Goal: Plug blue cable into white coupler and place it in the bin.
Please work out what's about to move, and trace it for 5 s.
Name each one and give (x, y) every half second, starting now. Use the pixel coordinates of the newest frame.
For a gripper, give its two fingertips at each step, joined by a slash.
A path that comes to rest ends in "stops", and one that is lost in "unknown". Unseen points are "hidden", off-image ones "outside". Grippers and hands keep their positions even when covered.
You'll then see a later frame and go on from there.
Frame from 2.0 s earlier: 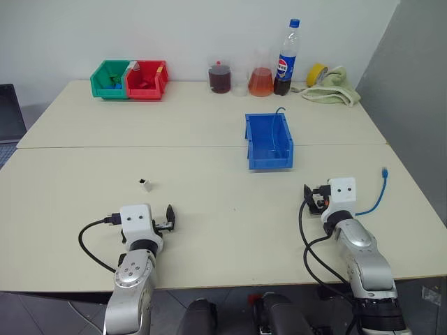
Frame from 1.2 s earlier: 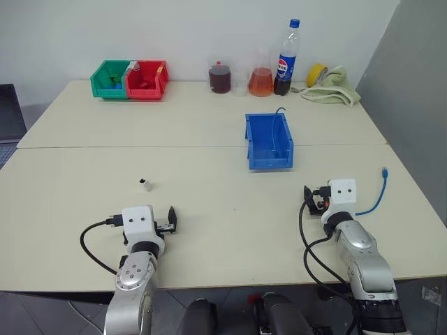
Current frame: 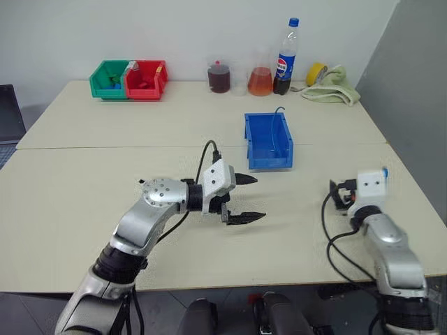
blue ethernet cable: (375, 203) (375, 203) (375, 203) (381, 199) (389, 193) (343, 199) (267, 205) (245, 208) stops
left gripper: (258, 181)/(266, 214) (270, 183)/(275, 217) (275, 182)/(280, 217) (267, 180)/(273, 214) (258, 178)/(266, 211) (209, 206)/(225, 236) (158, 245)/(191, 258) (144, 255)/(181, 261) (140, 248)/(178, 251) (137, 233)/(175, 238) (142, 219)/(176, 226)
right gripper: (330, 180)/(369, 177) (379, 166)/(412, 161) (372, 181)/(401, 175) (373, 176)/(390, 172) (375, 172)/(380, 169) (312, 184)/(314, 182) (237, 201)/(238, 198) (215, 211)/(215, 204) (215, 214)/(216, 196) (226, 208)/(230, 179) (229, 209)/(233, 180)

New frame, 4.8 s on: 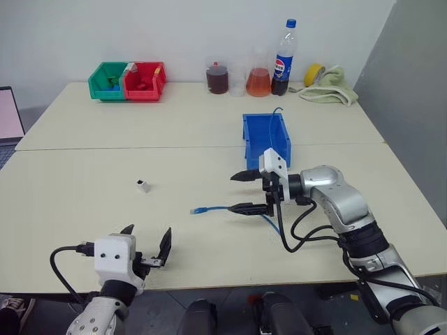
blue ethernet cable: (242, 209) (242, 209) (244, 209) (246, 209) (246, 209) (247, 198) (251, 171) (254, 144) (259, 124) (267, 122) (274, 132)
left gripper: (133, 224)/(170, 227) (155, 212)/(184, 225) (174, 198)/(189, 220) (189, 196)/(194, 222) (197, 199)/(199, 225) (200, 195)/(201, 215) (204, 185)/(207, 198) (209, 174)/(212, 180) (215, 168)/(219, 170) (222, 171)/(225, 173) (226, 180)/(229, 183)
right gripper: (227, 209)/(230, 179) (232, 211)/(238, 182) (241, 217)/(246, 187) (244, 221)/(249, 191) (243, 220)/(250, 190) (243, 218)/(250, 189) (242, 217)/(249, 189) (240, 215)/(248, 190) (241, 186)/(249, 178) (238, 161)/(245, 168) (232, 168)/(237, 172)

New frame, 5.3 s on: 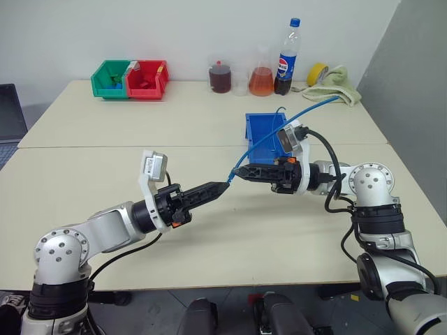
left gripper: (227, 182)/(230, 184) (227, 184)/(230, 186) (226, 184)/(229, 186) (219, 192)/(224, 195) (209, 201)/(218, 206) (170, 202)/(187, 211) (128, 196)/(153, 207) (121, 188)/(146, 200) (132, 186)/(154, 197) (137, 185)/(153, 193) (143, 188)/(153, 193)

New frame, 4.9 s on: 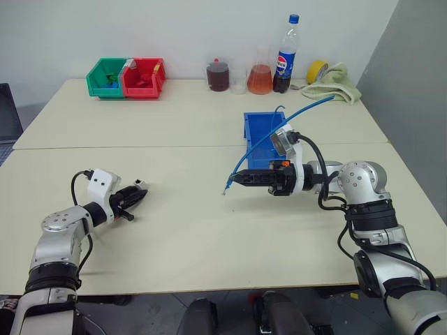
blue ethernet cable: (270, 133) (270, 140) (271, 147) (270, 158) (263, 174) (256, 185) (251, 190) (244, 193) (244, 196) (244, 193) (246, 186)
white coupler: (141, 186) (169, 197) (196, 208) (217, 218) (216, 221) (216, 225) (216, 227) (215, 228) (216, 229) (218, 228) (221, 225)
left gripper: (138, 186)/(148, 191) (166, 196)/(174, 202) (194, 205)/(200, 214) (217, 214)/(221, 225) (215, 218)/(219, 228) (214, 222)/(219, 232) (214, 224)/(218, 234) (213, 224)/(217, 234) (214, 225)/(217, 235) (206, 219)/(211, 237) (193, 210)/(201, 240)
right gripper: (230, 177)/(233, 178) (229, 181)/(231, 181) (228, 186)/(230, 184) (225, 191)/(226, 188) (222, 204)/(223, 201) (220, 214)/(220, 211) (217, 218)/(218, 215) (214, 219)/(214, 215) (214, 221)/(215, 217) (217, 218)/(218, 215) (222, 213)/(223, 210)

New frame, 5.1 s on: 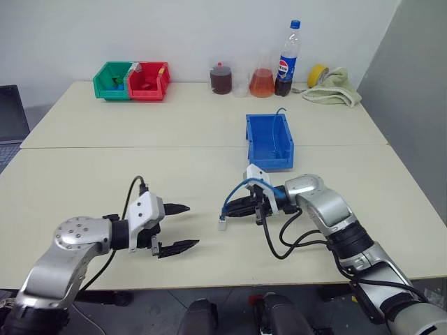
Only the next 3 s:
blue ethernet cable: (246, 184) (273, 130) (286, 105) (280, 114) (274, 121) (267, 116) (263, 102)
white coupler: (222, 225) (245, 176) (270, 145) (268, 152) (266, 155) stops
left gripper: (190, 209)/(199, 241) (198, 191)/(217, 219) (215, 183)/(236, 209) (212, 186)/(233, 210) (210, 185)/(232, 210) (210, 181)/(233, 206) (210, 179)/(233, 204)
right gripper: (223, 212)/(223, 209) (248, 163)/(250, 160) (272, 132)/(273, 130) (269, 140)/(271, 137) (265, 139)/(275, 132) (263, 123)/(284, 114) (264, 104)/(288, 97)

